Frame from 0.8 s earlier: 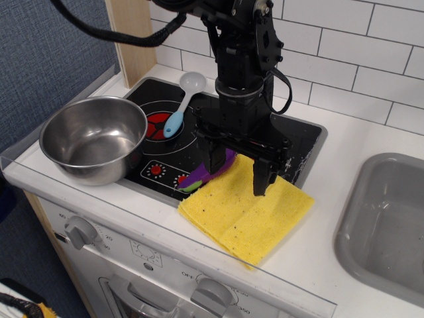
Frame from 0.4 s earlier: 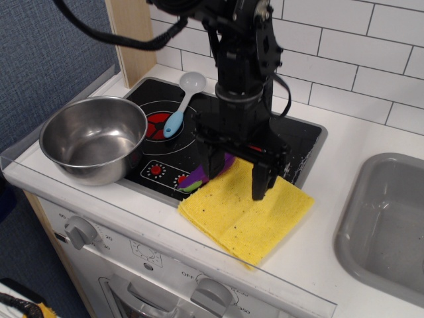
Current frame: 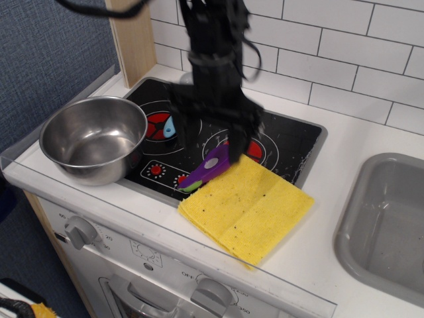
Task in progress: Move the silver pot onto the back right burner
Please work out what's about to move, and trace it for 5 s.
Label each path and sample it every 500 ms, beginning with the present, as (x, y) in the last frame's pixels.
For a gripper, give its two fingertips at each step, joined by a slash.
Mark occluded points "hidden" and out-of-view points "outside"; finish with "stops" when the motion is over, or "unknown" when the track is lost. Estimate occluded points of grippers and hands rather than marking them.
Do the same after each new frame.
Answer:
silver pot: (94, 140) (94, 140) (94, 140) (97, 136) (91, 136) (97, 132) (189, 96) (254, 72) (284, 73) (288, 92) (268, 122)
black robot gripper: (189, 146)/(235, 162) (151, 141)/(197, 157) (113, 136)/(160, 152) (118, 157)/(147, 169) (120, 168)/(136, 176) (136, 158)/(145, 163) (228, 123)/(237, 129) (292, 101)/(301, 107) (319, 101)/(329, 107) (316, 121)/(327, 127) (291, 154)/(301, 161)

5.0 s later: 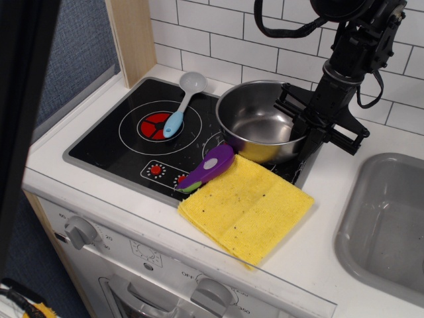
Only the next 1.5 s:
black robot gripper: (291, 154)/(301, 161) (289, 146)/(317, 159) (256, 120)/(298, 135) (230, 99)/(283, 115)

